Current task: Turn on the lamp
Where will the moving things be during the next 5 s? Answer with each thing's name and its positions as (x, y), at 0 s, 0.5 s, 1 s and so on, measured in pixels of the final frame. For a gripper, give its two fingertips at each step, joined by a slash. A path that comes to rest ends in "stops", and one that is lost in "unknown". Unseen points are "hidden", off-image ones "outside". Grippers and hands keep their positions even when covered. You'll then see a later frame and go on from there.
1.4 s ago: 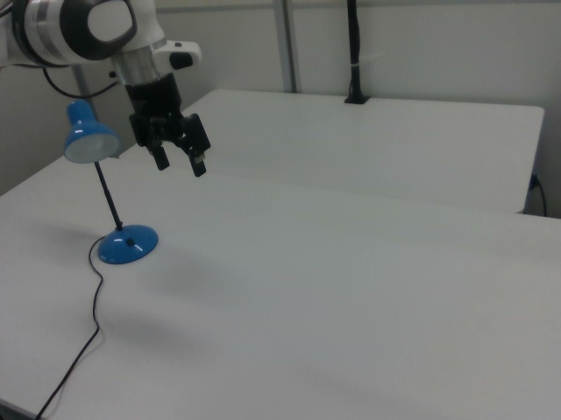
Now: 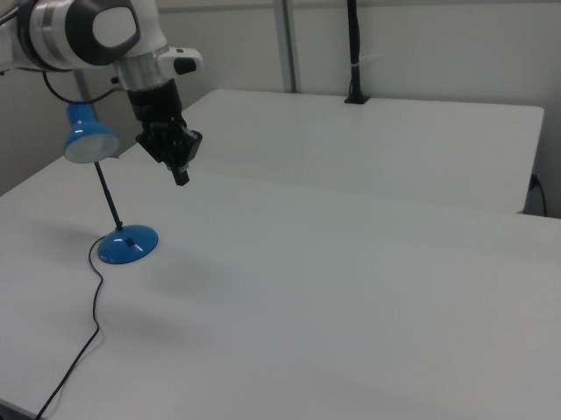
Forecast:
gripper: (185, 183)/(184, 183) (173, 199)/(172, 199) (143, 210)/(143, 210) (132, 225)/(132, 225) (130, 234)/(130, 234) (128, 235)/(128, 235) stops

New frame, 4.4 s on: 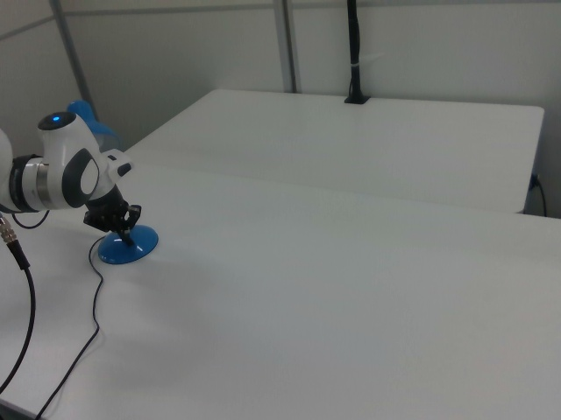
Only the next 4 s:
gripper: (128, 238)/(127, 238) (128, 239)/(127, 239) (128, 239)/(127, 239) (128, 240)/(128, 240) (153, 248)/(153, 248) (193, 218)/(192, 218) (193, 185)/(181, 184) (191, 175)/(156, 173) (194, 176)/(160, 173)

